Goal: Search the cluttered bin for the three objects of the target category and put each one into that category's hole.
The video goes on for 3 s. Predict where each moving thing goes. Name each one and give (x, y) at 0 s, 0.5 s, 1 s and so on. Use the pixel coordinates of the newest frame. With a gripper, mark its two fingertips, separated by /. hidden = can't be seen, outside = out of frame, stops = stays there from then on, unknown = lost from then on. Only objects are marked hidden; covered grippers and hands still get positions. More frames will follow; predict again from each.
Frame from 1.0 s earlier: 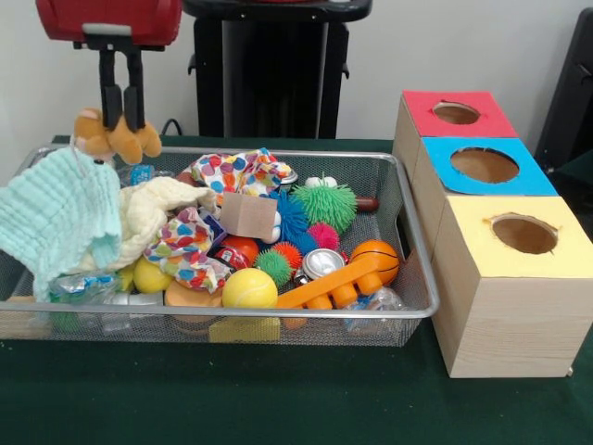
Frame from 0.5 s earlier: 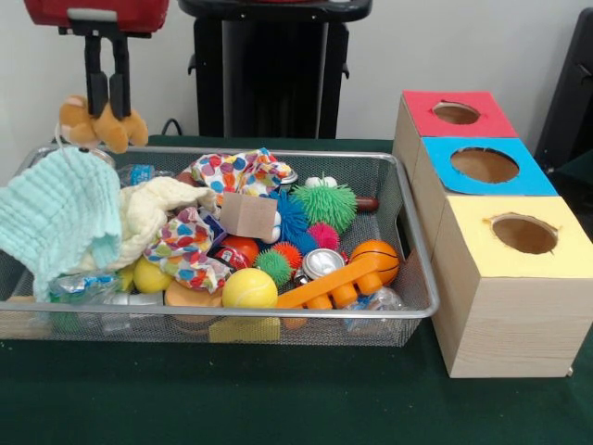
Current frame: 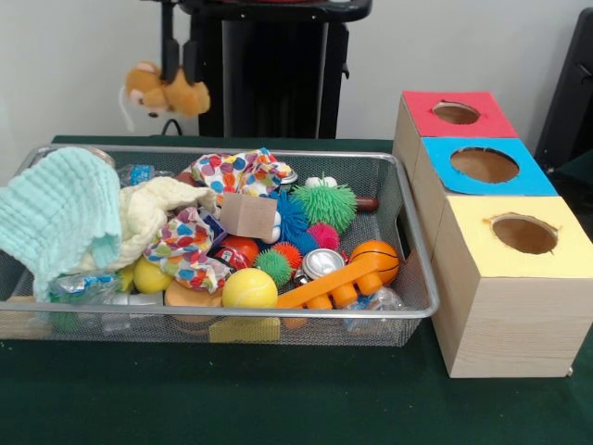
small brown plush animal: (166, 90) (232, 86) (251, 92) (299, 81) (350, 71) (374, 70) (415, 69)
gripper: (175, 81)/(175, 81) (247, 76)/(247, 76) (267, 83)/(267, 83) (328, 68)/(328, 68) (370, 62)/(370, 62) (393, 62)/(393, 62) (435, 60)/(435, 60)

